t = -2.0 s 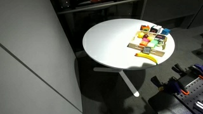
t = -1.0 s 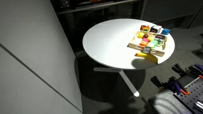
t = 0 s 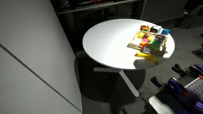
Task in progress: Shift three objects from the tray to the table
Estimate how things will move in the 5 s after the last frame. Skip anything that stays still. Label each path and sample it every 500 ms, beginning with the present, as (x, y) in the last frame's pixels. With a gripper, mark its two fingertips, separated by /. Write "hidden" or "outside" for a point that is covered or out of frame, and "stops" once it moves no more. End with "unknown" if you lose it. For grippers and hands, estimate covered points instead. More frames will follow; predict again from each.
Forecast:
black and white soft cube: (160, 40) (160, 40) (160, 40) (160, 40) (160, 40) (160, 40) (160, 40) (160, 40) (160, 40) (158, 39) (155, 36)
black robot gripper: (184, 18)/(190, 20) (177, 23)/(184, 24) (174, 26)/(181, 28) (173, 26)/(181, 28) (171, 27)/(178, 29) (164, 31)/(171, 32) (159, 34)/(166, 35) (158, 37)/(164, 38) (157, 39)/(162, 41) (156, 38)/(160, 40) (154, 36)/(158, 37)

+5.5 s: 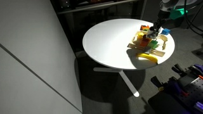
black and white soft cube: (152, 33) (145, 36) (138, 39) (134, 44) (133, 48) stops
black robot gripper: (153, 33)/(156, 34) (145, 35)/(148, 36) (138, 38)/(141, 40) (135, 42)/(139, 44) (135, 41)/(142, 42) (144, 37)/(152, 38) (149, 34)/(157, 35) (150, 34)/(158, 35) (149, 35)/(157, 37) (146, 36)/(154, 38) (144, 37)/(153, 38)

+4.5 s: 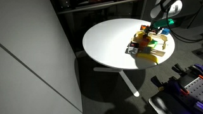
orange toy fruit: (150, 38) (150, 38) (150, 38) (149, 39) (148, 38) (146, 35) (144, 33) (141, 34) (138, 38) (136, 41) (135, 42)
black robot gripper: (146, 36)/(154, 38) (144, 37)/(153, 38) (144, 37)/(152, 39) (145, 38)/(152, 39) (144, 37)/(151, 38) (143, 34)/(150, 35) (141, 32)/(147, 33) (138, 33)/(145, 34) (134, 37)/(142, 38) (133, 40)/(140, 41) (132, 41)/(139, 42)

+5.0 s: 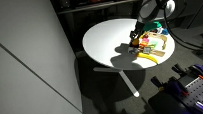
black robot gripper: (132, 41)/(139, 42) (131, 41)/(139, 42) (131, 41)/(139, 42) (129, 40)/(139, 40) (129, 39)/(138, 38) (131, 35)/(141, 34) (134, 31)/(144, 31) (134, 31)/(144, 30) (135, 31)/(144, 30) (135, 30)/(145, 30) (140, 30)/(150, 30)

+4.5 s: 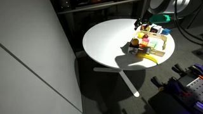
black robot gripper: (135, 30)/(145, 30) (140, 30)/(149, 30) (144, 30)/(154, 30) (149, 29)/(159, 31) (151, 30)/(160, 32) (150, 31)/(159, 32) (149, 32)/(157, 33) (147, 33)/(156, 34) (145, 34)/(153, 35) (143, 35)/(150, 37) (142, 36)/(148, 37)

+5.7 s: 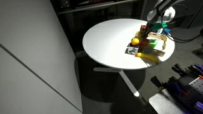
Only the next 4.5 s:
dark red toy plum: (145, 36) (144, 32) (144, 30) (147, 32) (148, 35) (148, 37) (149, 37) (147, 39) (144, 42) (141, 47)
yellow toy lemon: (141, 35) (141, 36) (142, 38) (142, 39) (142, 39) (142, 39) (142, 39) (142, 39) (142, 39) hidden
black robot gripper: (142, 35)/(147, 36) (141, 31)/(147, 32) (141, 29)/(147, 31) (144, 31)/(150, 32) (145, 34)/(151, 35) (145, 36)/(152, 37) (146, 36)/(152, 37) (144, 37)/(150, 39) (141, 41)/(147, 42) (138, 46)/(144, 47)

